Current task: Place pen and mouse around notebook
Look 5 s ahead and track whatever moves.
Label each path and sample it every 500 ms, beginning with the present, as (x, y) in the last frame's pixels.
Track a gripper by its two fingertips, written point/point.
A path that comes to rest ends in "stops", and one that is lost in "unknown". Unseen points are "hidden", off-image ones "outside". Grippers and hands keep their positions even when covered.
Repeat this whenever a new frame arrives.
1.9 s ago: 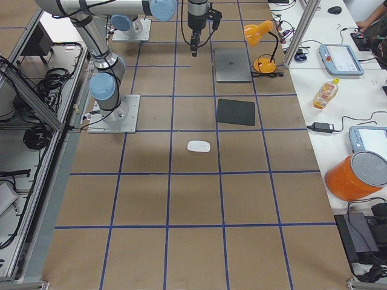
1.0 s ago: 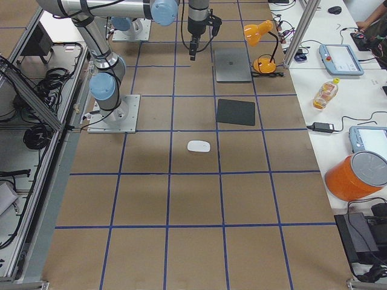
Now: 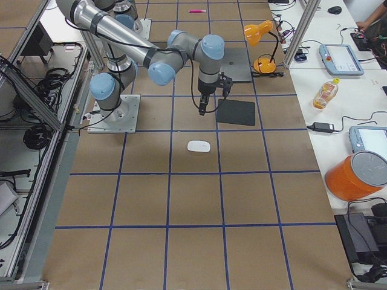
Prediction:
white computer mouse: (198, 146) (198, 146) (198, 146) (198, 146) (198, 146) (198, 146) (198, 146) (199, 145) (206, 140) (213, 135) (220, 128)
pink pen: (197, 11) (197, 11) (197, 11) (197, 11) (197, 11) (197, 11) (197, 10) (197, 11) (198, 22) (198, 34) (198, 40)
right gripper: (201, 115)/(202, 108) (202, 133)/(203, 125) (204, 150)/(204, 142) (203, 156)/(204, 147) (202, 156)/(202, 147) (200, 155)/(200, 146) (200, 154)/(200, 146) (201, 152)/(201, 144) (208, 146)/(208, 139) (214, 141)/(214, 133) (222, 134)/(222, 126)
left gripper: outside outside outside (197, 10)/(197, 6) (197, 11)/(197, 8) (197, 13)/(197, 10) (197, 12)/(197, 9) (197, 13)/(197, 10) (197, 23)/(199, 22) (197, 34)/(200, 33) (196, 43)/(202, 43)

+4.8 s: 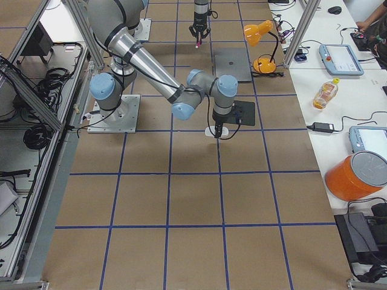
white computer mouse: (216, 132) (225, 123) (234, 114) (240, 108) stops
pink pen: (198, 40) hidden hidden hidden hidden hidden (197, 65) stops
right gripper: (218, 138)/(218, 130) (227, 129)/(227, 121) (236, 120)/(236, 113) (242, 113)/(242, 106) (239, 112)/(239, 104) (230, 96)/(231, 89) (221, 80)/(222, 73) (215, 72)/(216, 66) (210, 69)/(210, 62) (205, 65)/(205, 59) (203, 64)/(203, 58)
left gripper: (197, 40)/(201, 40) (195, 47)/(204, 47) (194, 54)/(207, 54) (194, 54)/(210, 56) (198, 40)/(212, 45) outside outside outside outside outside outside

